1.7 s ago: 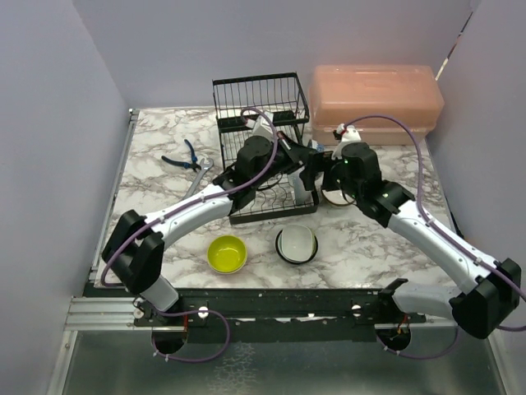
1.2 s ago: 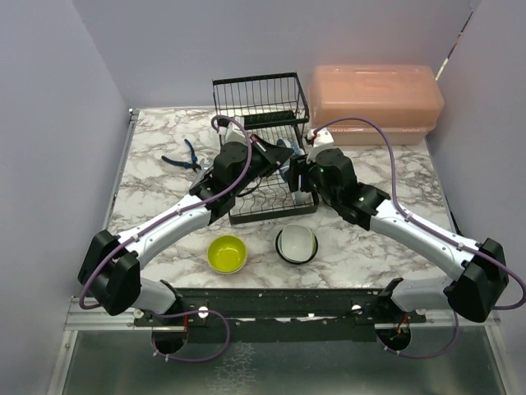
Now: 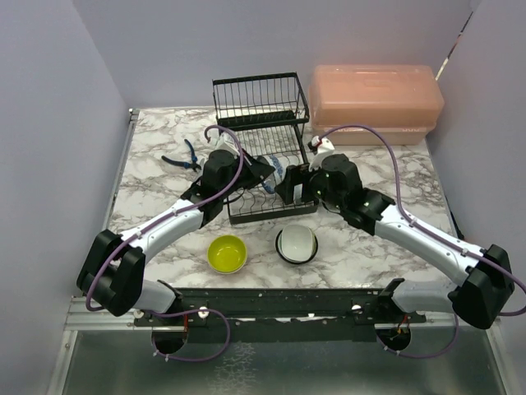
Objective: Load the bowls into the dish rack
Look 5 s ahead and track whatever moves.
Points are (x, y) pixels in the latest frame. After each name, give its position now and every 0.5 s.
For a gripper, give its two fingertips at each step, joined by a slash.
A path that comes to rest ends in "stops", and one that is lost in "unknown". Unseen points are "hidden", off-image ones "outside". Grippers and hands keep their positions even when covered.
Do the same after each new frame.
blue and white patterned bowl: (274, 174) (275, 180) (276, 185) (277, 190) (277, 189) (277, 188) (277, 187) (277, 186) (274, 189) stops
robot's left gripper: (273, 167)/(273, 167) (287, 176)/(287, 176) (283, 185)/(283, 185) (274, 183)/(274, 183) (273, 180)/(273, 180) (270, 177)/(270, 177) (276, 176)/(276, 176) (274, 174)/(274, 174) (267, 178)/(267, 178) (263, 181)/(263, 179) (253, 189)/(257, 179)
robot's right gripper: (277, 187)/(302, 179) (288, 184)/(306, 184) (291, 184)/(307, 186) (291, 187)/(308, 188) (291, 187)/(308, 189) (291, 189)/(308, 190) stops

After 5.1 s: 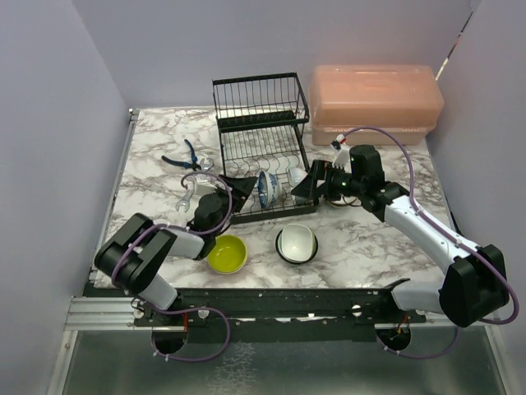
robot's left gripper: (249, 188)/(256, 177) (254, 178)/(272, 173) (267, 185)/(276, 184) (275, 187)/(277, 187) (272, 191)/(273, 191) (272, 185)/(272, 185) (277, 184)/(277, 184) (277, 190)/(277, 190) (270, 191)/(270, 191) (268, 187)/(268, 187) (265, 187)/(266, 187)
robot's right gripper: (293, 191)/(311, 192) (297, 191)/(317, 192) (301, 192)/(323, 192) stops

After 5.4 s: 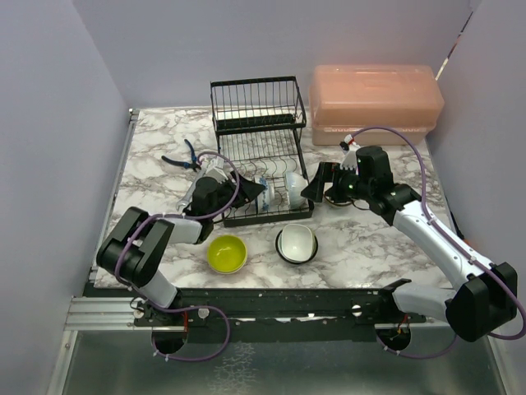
robot's left gripper: (255, 189)/(263, 185) (225, 179)/(245, 175) (202, 183)/(228, 179) (229, 173)/(252, 169) (305, 169)/(324, 174) (343, 184)/(359, 195) (346, 191)/(357, 199) (351, 201)/(352, 202) (355, 198)/(355, 198) (358, 201)/(358, 201) (348, 189)/(351, 189)
robot's right gripper: (303, 192)/(324, 192) (304, 192)/(325, 192) (309, 199)/(329, 203) (361, 184)/(377, 199) (375, 209)/(386, 231) (372, 210)/(383, 231) (370, 210)/(380, 230) (370, 209)/(380, 229) stops

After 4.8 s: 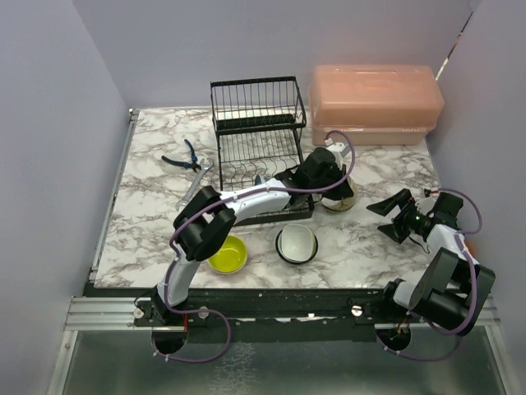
beige floral bowl: (340, 190) (339, 187) (339, 187) (339, 186) (339, 185) (337, 180) (303, 168) (270, 167) (250, 179) (249, 189) (248, 194)
robot's left gripper: (352, 194)/(352, 194) (349, 179)/(357, 181) (348, 181)/(361, 192) (344, 193)/(350, 200) (350, 201)/(350, 201) (352, 191)/(352, 191) (314, 163)/(314, 163) (269, 159)/(269, 159) (251, 175)/(251, 175) (250, 183)/(250, 183) (245, 192)/(245, 192)
robot's right gripper: (369, 207)/(379, 226) (369, 206)/(378, 225) (369, 206)/(378, 225) (369, 207)/(378, 225) (369, 207)/(378, 225) (370, 204)/(379, 222) (368, 202)/(377, 220) (354, 198)/(364, 213) stops

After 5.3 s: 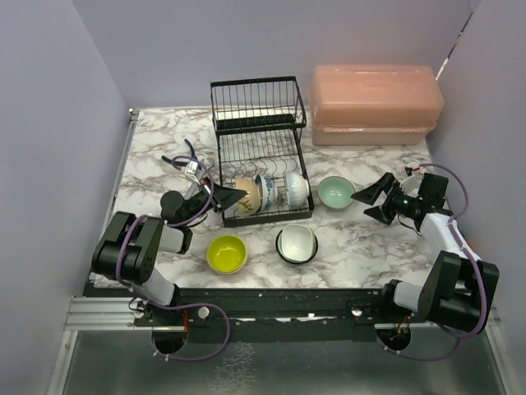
robot's left gripper: (245, 190)/(245, 190) (244, 190)/(244, 190) (241, 186)/(241, 186) (240, 187)/(240, 187) (239, 189)/(240, 188) (225, 185)/(236, 179) (211, 180)/(230, 175) (210, 184)/(230, 180) (225, 183)/(244, 182) (287, 185)/(308, 195) (334, 190)/(352, 205)
robot's right gripper: (353, 196)/(364, 210) (353, 197)/(364, 211) (354, 195)/(365, 210) (354, 195)/(365, 210) (354, 196)/(365, 211) (354, 192)/(366, 206) (350, 183)/(365, 195) (339, 181)/(358, 192) (343, 191)/(363, 203) (344, 202)/(365, 215) (359, 210)/(378, 228)

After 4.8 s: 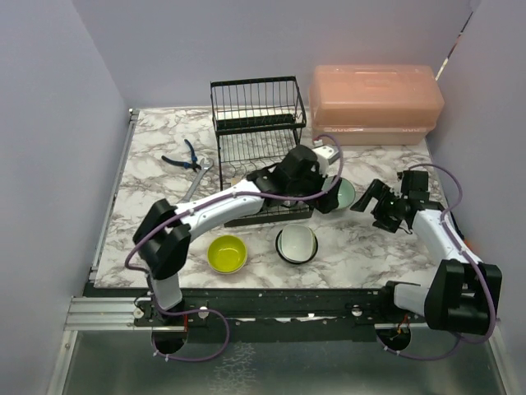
pale green bowl: (336, 193) hidden (336, 193) (336, 193) (336, 196) (330, 192) (318, 161) (260, 161) (215, 156) (219, 163) (228, 160)
robot's left gripper: (317, 190)/(337, 204) (334, 200)/(349, 215) (337, 207)/(343, 213) (345, 206)/(345, 206) (349, 209)/(349, 209) (334, 193)/(334, 193) (316, 160)/(316, 160) (256, 157)/(256, 157) (209, 150)/(209, 150) (213, 156)/(213, 156) (223, 153)/(223, 153)
robot's right gripper: (353, 208)/(373, 223) (367, 211)/(385, 231) (367, 211)/(385, 231) (367, 207)/(384, 227) (364, 200)/(381, 217) (357, 193)/(370, 208) (347, 192)/(359, 205) (328, 194)/(340, 204) stops

